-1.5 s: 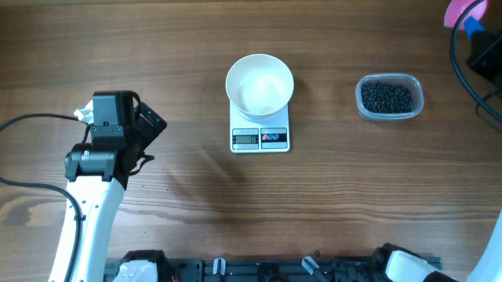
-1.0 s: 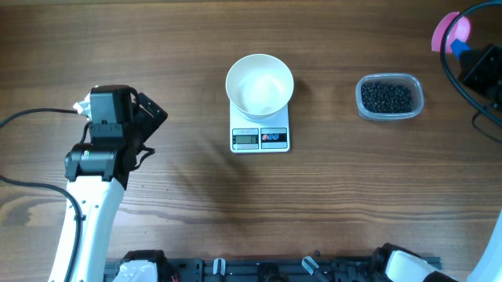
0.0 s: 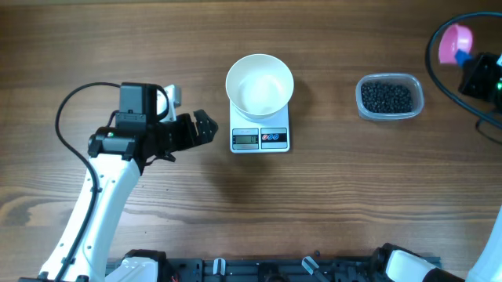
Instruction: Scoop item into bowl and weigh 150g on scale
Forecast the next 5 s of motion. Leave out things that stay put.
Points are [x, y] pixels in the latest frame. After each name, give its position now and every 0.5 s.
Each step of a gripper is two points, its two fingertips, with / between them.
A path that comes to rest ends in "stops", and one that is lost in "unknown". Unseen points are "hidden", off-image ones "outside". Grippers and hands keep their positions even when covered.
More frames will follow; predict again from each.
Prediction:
pink scoop with blue handle: [457, 47] [441, 59] [424, 71] [411, 81] [403, 89] [402, 90] [401, 91] [399, 92] [396, 92] [394, 92] [392, 93]
robot's left gripper: [185, 137]/[217, 127] [204, 138]/[239, 138] [194, 133]/[230, 133] [194, 129]/[231, 129] stops
robot's right gripper: [469, 63]/[473, 64] [460, 66]/[463, 67] [437, 80]/[440, 80] [429, 88]/[432, 88] [416, 95]/[419, 96] [420, 95]/[423, 96] [414, 98]/[417, 98] [405, 101]/[408, 101] [401, 100]/[403, 100] [397, 100]/[400, 100] [397, 102]/[399, 102]

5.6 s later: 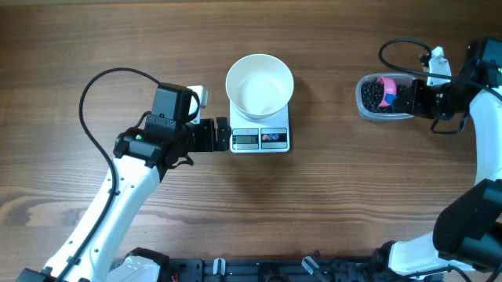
pink scoop with blue handle: [389, 94] [391, 96] [388, 95] [388, 95] [388, 94] [404, 93] [419, 84] [424, 57] [370, 50] [314, 59] [282, 70]
robot's left gripper: [194, 131]/[231, 131] [194, 131]/[231, 131] [194, 131]/[231, 131] [194, 131]/[231, 131] [194, 132]/[231, 131] [194, 132]/[230, 132] [194, 132]/[230, 132] [194, 131]/[231, 131] [186, 129]/[223, 126] [179, 129]/[217, 122] [173, 133]/[211, 123]
robot's right gripper: [396, 103]/[398, 104] [402, 105]/[404, 105] [400, 104]/[402, 105] [401, 104]/[403, 105] [407, 103]/[409, 104] [424, 104]/[425, 106] [444, 98]/[445, 100] [453, 79]/[452, 80] [401, 68]/[400, 70] [345, 71]/[345, 73] [305, 79]/[306, 80]

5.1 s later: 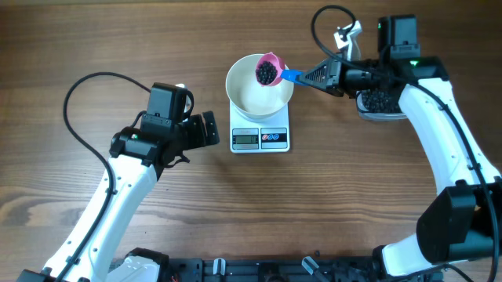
pink scoop with blue handle: [277, 72] [278, 65] [278, 61] stops
robot's left gripper: [177, 132]/[215, 125] [197, 134]/[232, 141] [209, 153]/[244, 165] [196, 149]/[234, 159] [201, 139]/[238, 149] [205, 135]/[241, 148] [209, 135]/[245, 150] [204, 140]/[241, 154] [205, 137]/[242, 150] [210, 135]/[246, 151] [210, 134]/[246, 151]
robot's right gripper: [303, 78]/[304, 79] [302, 73]/[304, 74] [303, 69]/[304, 70] stops

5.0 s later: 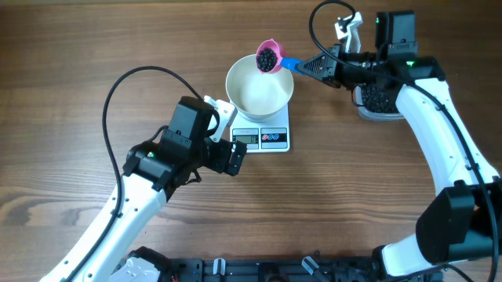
pink scoop with blue handle: [276, 59] [278, 62] [280, 64] [281, 67] [278, 70] [281, 70] [273, 74] [273, 73] [277, 72] [273, 72] [271, 69]
robot's right gripper: [301, 67]/[303, 68] [301, 67]/[303, 68] [303, 71]/[304, 72] [303, 77]/[305, 77] [302, 79]/[304, 79] [304, 80]/[306, 79] [294, 83]/[296, 82] [294, 83]/[296, 82] [297, 81]/[300, 80] [296, 81]/[298, 79] [290, 83]/[292, 81]

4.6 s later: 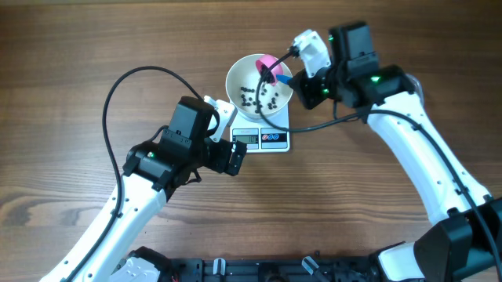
pink scoop with blue handle: [272, 72] [271, 69] [270, 65] [282, 58] [351, 47] [406, 76] [399, 95] [392, 97] [387, 97] stops
robot's right gripper: [292, 83]/[294, 81] [290, 82]/[292, 80] [290, 79]/[292, 76] [289, 78]/[292, 77] [383, 59]/[386, 59] [412, 88]/[416, 88] [408, 101]/[411, 101] [397, 102]/[400, 102] [388, 106]/[391, 106] [388, 103]/[390, 104] [393, 102]/[396, 103]

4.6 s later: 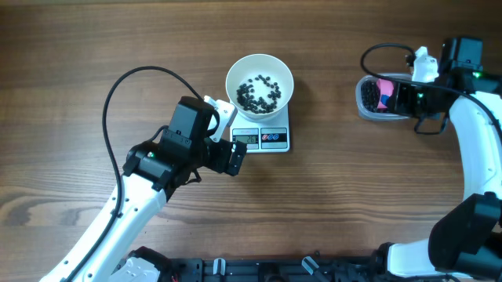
pink scoop with blue handle: [385, 96] [386, 96] [387, 96] [390, 95] [397, 93] [403, 84] [389, 73] [347, 67] [311, 73] [275, 79] [272, 74]
robot's right gripper: [390, 103]/[392, 104] [394, 103]/[396, 104] [401, 108]/[402, 109] [404, 106]/[406, 107] [416, 105]/[417, 107] [426, 102]/[427, 104] [419, 88]/[419, 89] [367, 83]/[367, 85] [312, 86]/[313, 87] [299, 90]/[301, 90] [293, 89]/[295, 88]

